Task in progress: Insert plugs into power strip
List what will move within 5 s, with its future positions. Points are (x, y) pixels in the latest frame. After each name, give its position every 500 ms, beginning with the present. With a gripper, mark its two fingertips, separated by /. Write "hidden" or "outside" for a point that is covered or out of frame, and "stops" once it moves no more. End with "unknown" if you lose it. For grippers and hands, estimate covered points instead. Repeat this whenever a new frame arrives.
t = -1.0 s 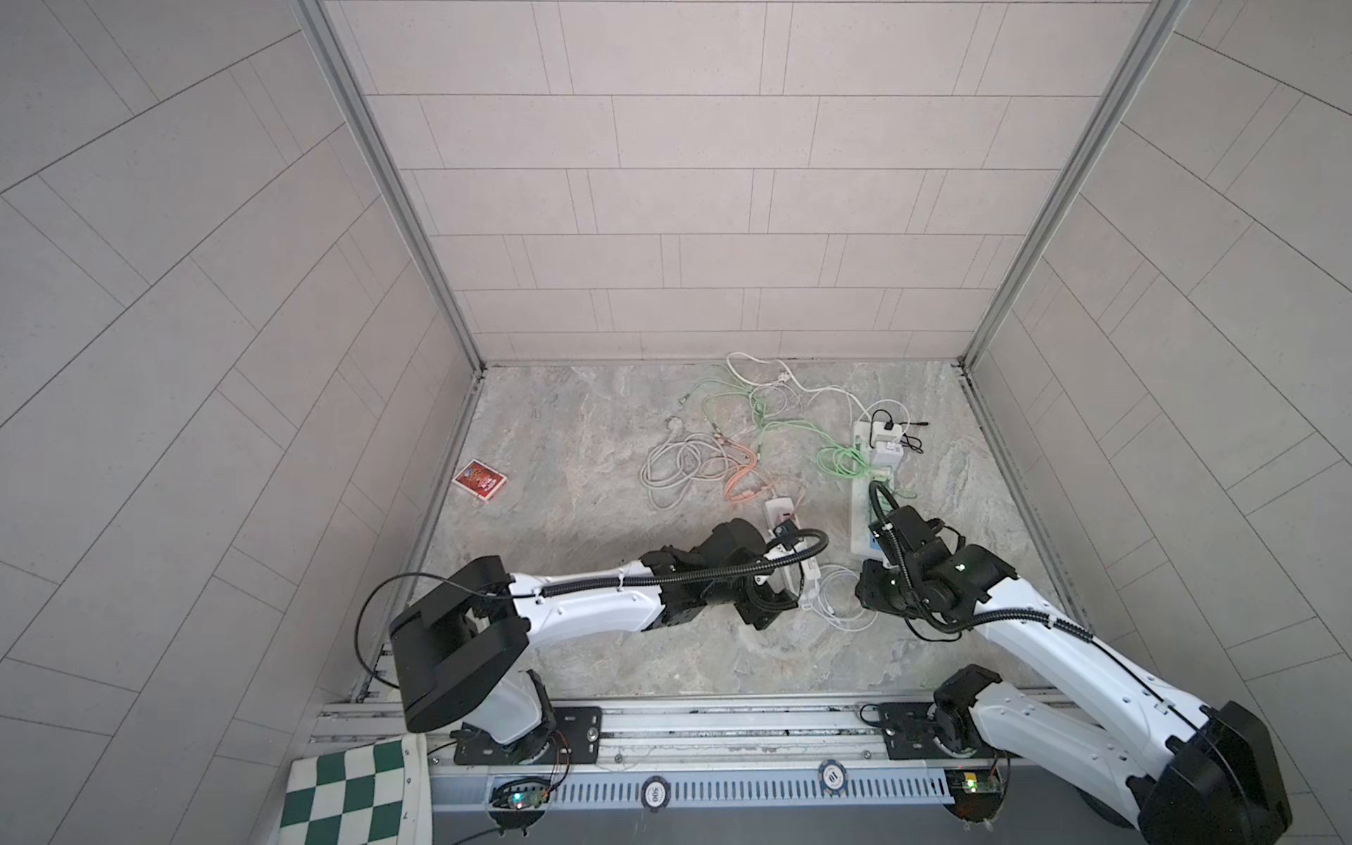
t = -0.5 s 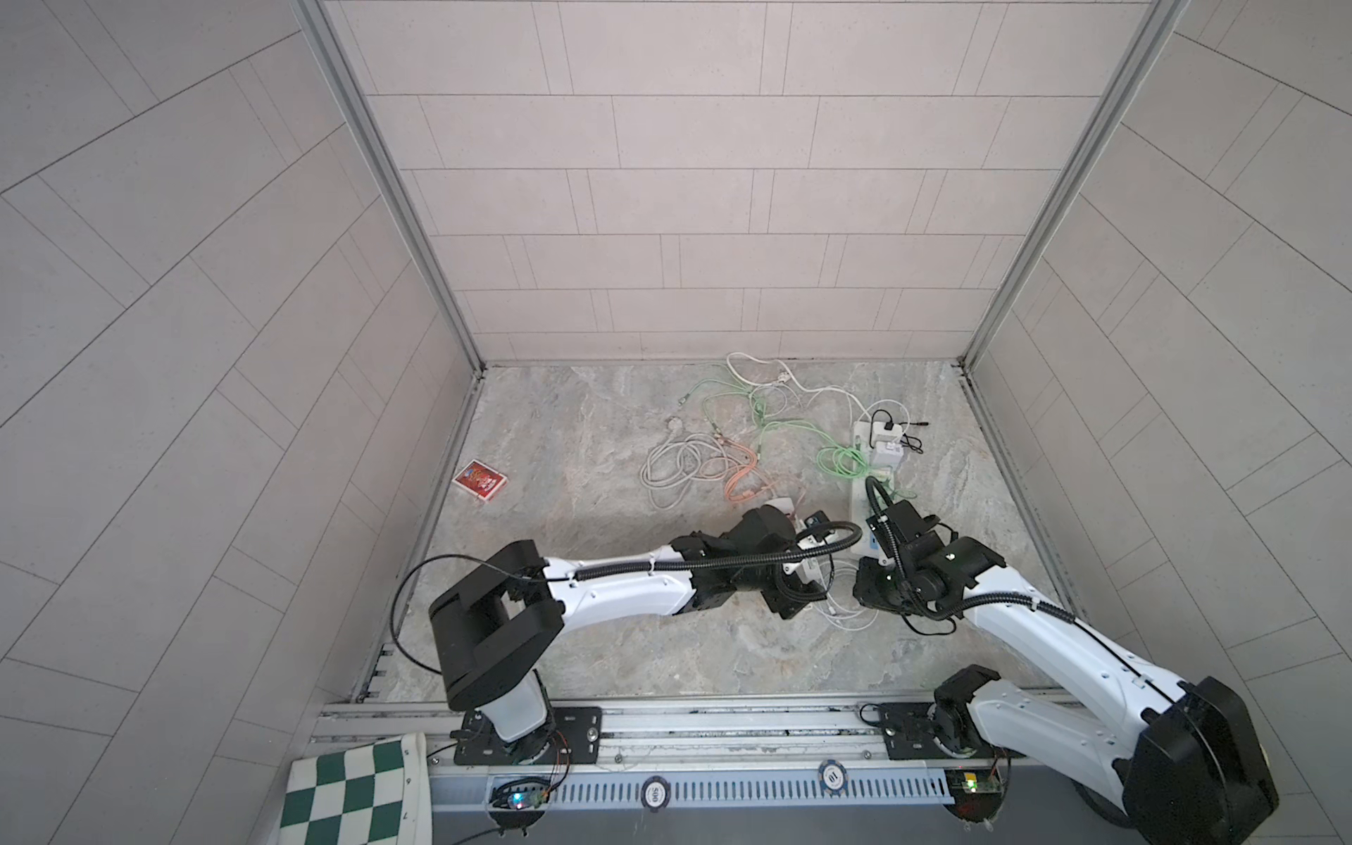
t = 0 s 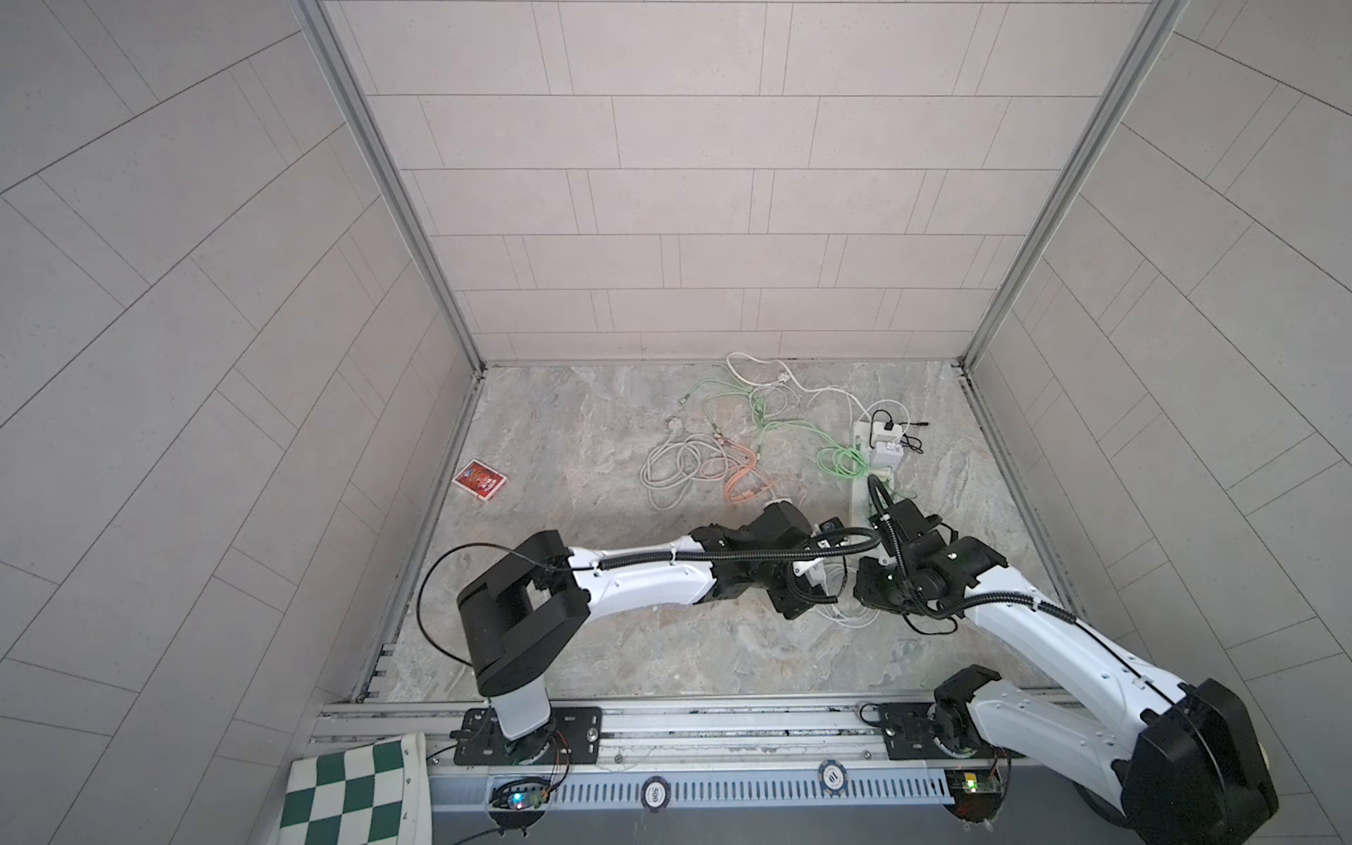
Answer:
small white power strip: (798, 549) (798, 549) (798, 549) (798, 549) (797, 549) (786, 547) (739, 522) (719, 509) stops
coiled white cable: (680, 463) (680, 463) (680, 463) (680, 463) (680, 463) (680, 462) (651, 455) (630, 451) stops
orange cable: (741, 471) (741, 471) (741, 471) (741, 471) (741, 471) (738, 469) (695, 455) (673, 449) stops
left gripper: (832, 553)/(834, 581) (845, 555)/(843, 581) (845, 554)/(843, 579) (838, 555)/(838, 581) (825, 556)/(826, 583) (801, 552)/(809, 579) (749, 524)/(764, 547) (723, 510)/(740, 532) (709, 503)/(728, 528) (642, 494)/(662, 509) (539, 482)/(560, 482)
right gripper: (860, 585)/(868, 570) (858, 585)/(866, 570) (859, 585)/(868, 570) (872, 582)/(880, 567) (871, 572)/(880, 558) (871, 567)/(879, 552) (874, 556)/(882, 541) (880, 538)/(889, 523) (890, 516)/(898, 501) (910, 490)/(924, 481) (938, 463)/(961, 463)

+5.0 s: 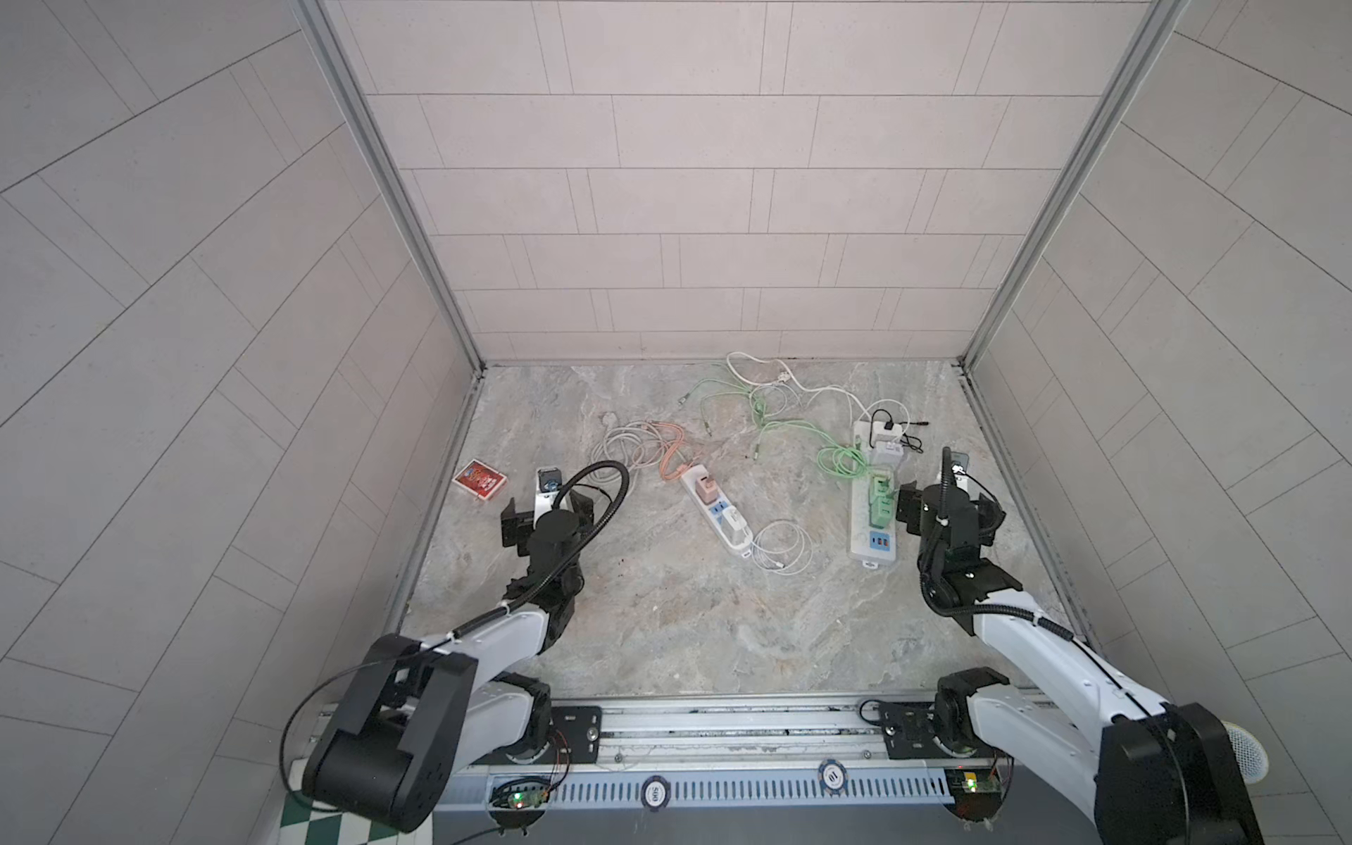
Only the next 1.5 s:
right gripper: (938, 463)/(961, 463) (936, 480)/(959, 482) (913, 465)/(936, 467) (909, 461)/(932, 463)

